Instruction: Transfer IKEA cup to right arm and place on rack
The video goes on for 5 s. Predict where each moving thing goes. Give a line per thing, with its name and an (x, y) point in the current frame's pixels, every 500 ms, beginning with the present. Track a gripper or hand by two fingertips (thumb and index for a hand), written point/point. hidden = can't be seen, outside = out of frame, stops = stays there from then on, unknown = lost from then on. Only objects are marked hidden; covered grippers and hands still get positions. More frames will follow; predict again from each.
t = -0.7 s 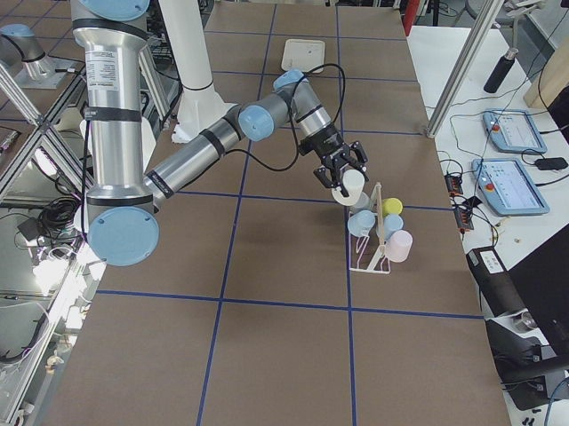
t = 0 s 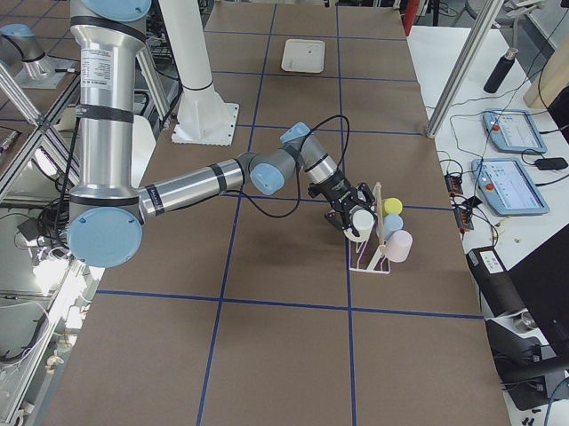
white plastic cup: (359, 225) (361, 226) (363, 227) (364, 228) (363, 230) (362, 233) (361, 235) (360, 236) (360, 238) stops
human hand: outside outside outside outside outside outside outside outside (562, 203)/(557, 197) (554, 202)/(548, 194) (550, 204)/(543, 195)
robot's right gripper: (359, 236)/(375, 221) (361, 242)/(375, 227) (364, 237)/(378, 223) (365, 239)/(379, 225) (364, 239)/(378, 225) (363, 243)/(377, 229) (363, 244)/(376, 230) (362, 245)/(375, 231) (360, 243)/(375, 227) (362, 231)/(379, 211) (366, 226)/(390, 206)

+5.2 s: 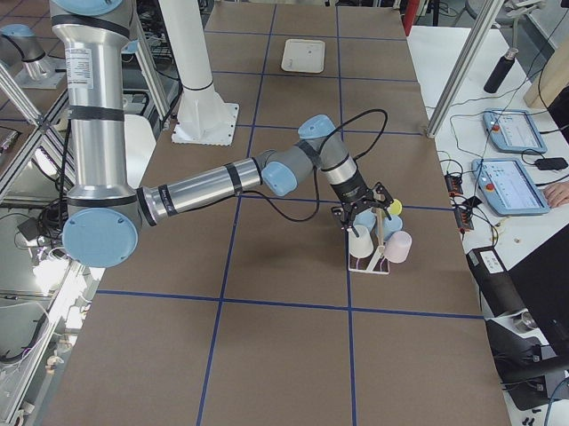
robot's left gripper: outside/(328, 6) outside/(328, 6) outside/(329, 2) outside outside outside outside stops
robot's right gripper: (360, 234)/(389, 218) (332, 259)/(364, 261) (299, 271)/(315, 296) (282, 275)/(283, 306) (281, 277)/(280, 309) (283, 276)/(282, 308) stops

